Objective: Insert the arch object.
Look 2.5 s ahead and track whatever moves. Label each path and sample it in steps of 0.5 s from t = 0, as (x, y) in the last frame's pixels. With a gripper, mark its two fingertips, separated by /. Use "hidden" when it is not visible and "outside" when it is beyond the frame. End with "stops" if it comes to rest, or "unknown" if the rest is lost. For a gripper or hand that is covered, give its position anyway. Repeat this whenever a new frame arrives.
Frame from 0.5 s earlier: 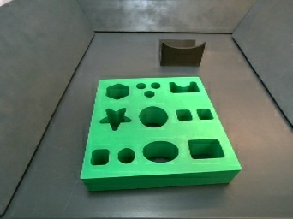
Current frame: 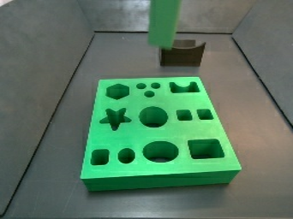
green arch peg: (165, 17) (185, 31) (194, 44) (187, 59) (185, 63) (187, 63)
robot gripper: outside (179, 16)/(201, 24) (190, 33)/(209, 43) (189, 50)/(201, 60) (192, 54)/(198, 66) (195, 55)/(199, 67)

